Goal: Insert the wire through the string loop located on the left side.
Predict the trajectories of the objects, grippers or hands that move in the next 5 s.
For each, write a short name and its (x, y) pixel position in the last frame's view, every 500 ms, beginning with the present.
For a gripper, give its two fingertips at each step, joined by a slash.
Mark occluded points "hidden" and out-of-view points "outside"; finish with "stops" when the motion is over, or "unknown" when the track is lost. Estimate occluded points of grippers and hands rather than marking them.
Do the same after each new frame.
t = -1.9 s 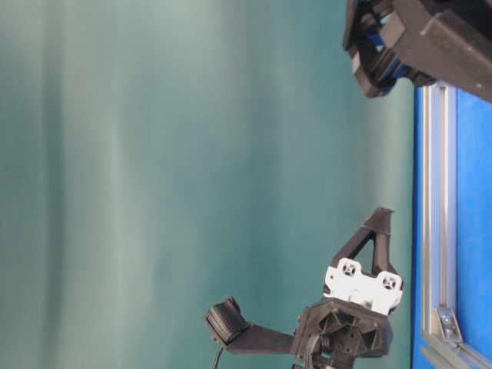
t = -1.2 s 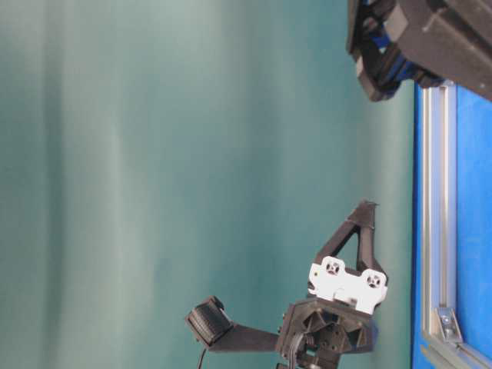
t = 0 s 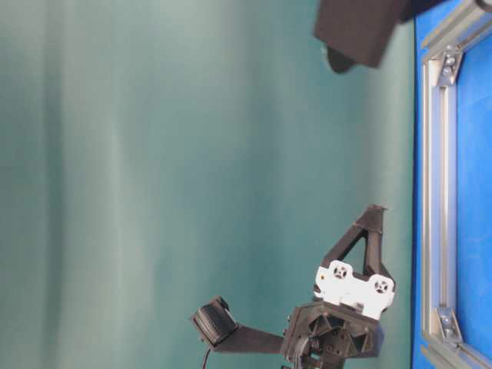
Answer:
left gripper: (381, 207)/(378, 206) (386, 211)/(384, 211) (387, 211)/(384, 211) (387, 212)/(385, 211) (387, 212)/(385, 211) (387, 212)/(385, 211) (387, 212)/(385, 211) (387, 212)/(385, 211) (389, 214)/(387, 213) (390, 216)/(388, 215) (391, 218)/(389, 217)

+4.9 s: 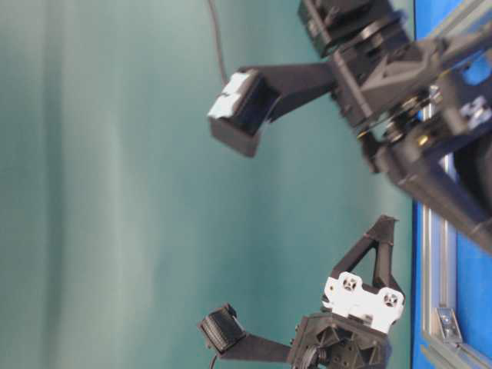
left gripper: (391, 218)/(389, 217) (391, 218)/(389, 217) (391, 218)/(388, 217) (392, 218)/(389, 217) (392, 218)/(390, 217) (392, 218)/(390, 217) (392, 218)/(390, 217) (393, 219)/(391, 219) (397, 238)/(395, 237) (406, 286)/(403, 286) (413, 337)/(410, 336)

